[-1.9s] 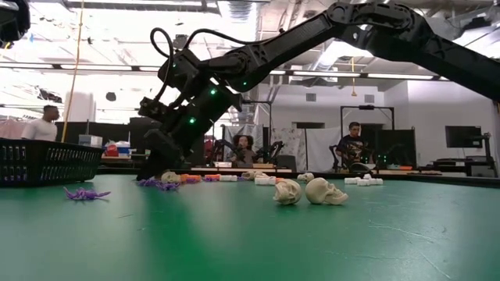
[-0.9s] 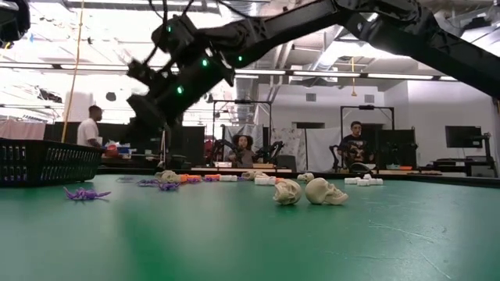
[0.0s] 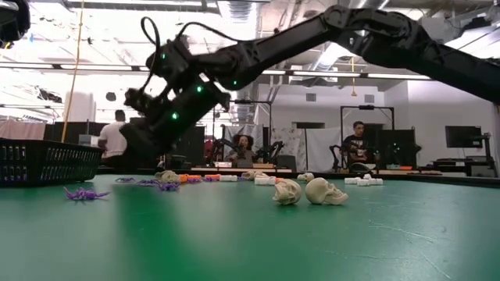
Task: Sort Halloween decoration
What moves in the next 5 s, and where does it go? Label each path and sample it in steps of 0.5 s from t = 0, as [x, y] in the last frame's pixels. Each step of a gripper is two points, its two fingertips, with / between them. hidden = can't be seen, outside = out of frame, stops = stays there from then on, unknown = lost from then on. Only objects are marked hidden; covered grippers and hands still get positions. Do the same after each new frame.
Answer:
purple toy spider: [125, 180] [125, 180] [125, 180] [125, 169] [122, 154] [97, 119] [59, 111] hidden hidden hidden hidden
robot's right gripper: [115, 168]/[129, 163] [121, 182]/[132, 179] [130, 184]/[131, 184] [127, 172]/[127, 172] [117, 146]/[117, 146] [102, 113]/[102, 113] [53, 97]/[54, 97] [57, 117]/[71, 117] [152, 161]/[155, 160] [138, 178]/[141, 175] [145, 189]/[147, 187]

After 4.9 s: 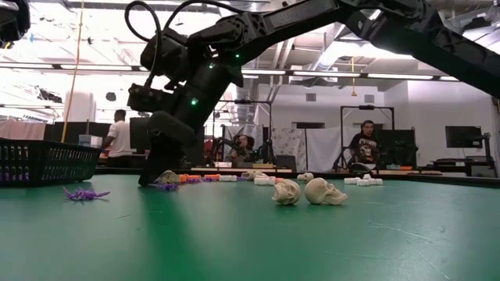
purple toy spider: [149, 183] [152, 181] [153, 180] [154, 180] [154, 180] [154, 180] [153, 180] [151, 172] [123, 137] [85, 105] hidden
robot's right gripper: [144, 189]/[147, 186] [144, 184]/[145, 184] [129, 146]/[129, 145] [144, 161]/[148, 158] [141, 159]/[147, 156] [143, 183]/[148, 178] [151, 187]/[153, 186] [151, 177]/[151, 176] [118, 138]/[118, 138] [55, 73]/[55, 73] [34, 91]/[42, 92]

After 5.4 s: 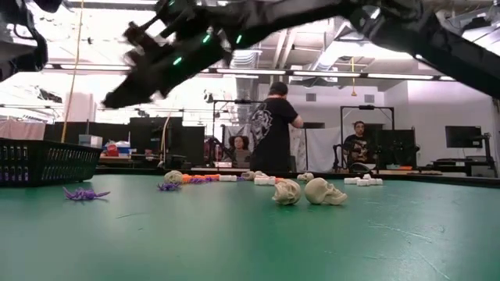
robot's left gripper: outside [78, 3]/[78, 3] outside outside outside outside outside [98, 31]/[98, 31] [132, 70]/[132, 70] [119, 100]/[119, 100] [117, 100]/[117, 100]
robot's right gripper: [107, 103]/[112, 104] [219, 109]/[220, 112] [266, 40]/[264, 47] outside outside outside [302, 52]/[304, 57] [277, 87]/[281, 90] [248, 109]/[253, 111] [196, 124]/[204, 124] [173, 153]/[185, 153]

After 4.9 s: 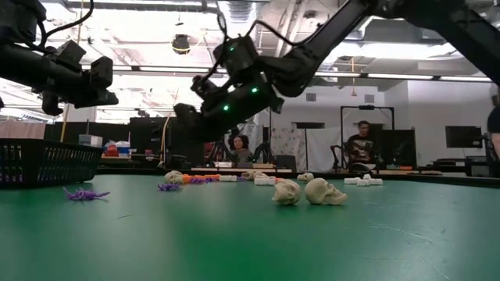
robot's right gripper: [172, 144]/[184, 144] [179, 173]/[191, 171] [183, 181]/[195, 180] [188, 179]/[190, 179] [201, 103]/[203, 103] [302, 48]/[303, 49] outside outside outside [393, 51]/[390, 60] [334, 116]/[335, 118]

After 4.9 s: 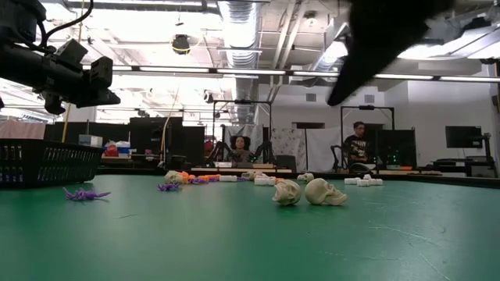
beige toy skull: [325, 192] [325, 192] [325, 192] [323, 192] [348, 154] hidden hidden hidden hidden hidden hidden
robot's right gripper: [331, 107]/[331, 109] [320, 156]/[318, 159] [314, 199]/[310, 198] [316, 213]/[315, 212] [338, 162]/[337, 164] outside outside outside outside [328, 94]/[336, 97] [292, 145]/[301, 142]

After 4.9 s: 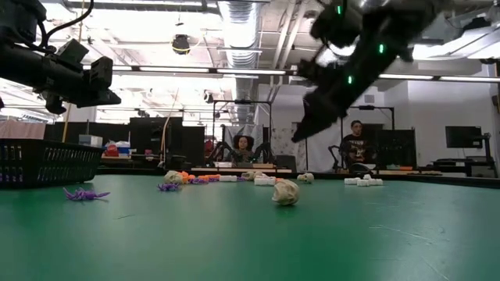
beige toy skull: [305, 178] [305, 178] [310, 178] [314, 179] [324, 179] [326, 180] [326, 180] [324, 180] [327, 171] [382, 147] hidden
robot's right gripper: [291, 142]/[299, 137] [291, 166]/[300, 163] [294, 188]/[304, 185] [299, 186]/[300, 186] [306, 147]/[306, 147] [312, 172]/[321, 168] [310, 190]/[323, 182] [322, 202]/[328, 199] [317, 181]/[322, 179] [363, 146]/[366, 149] outside

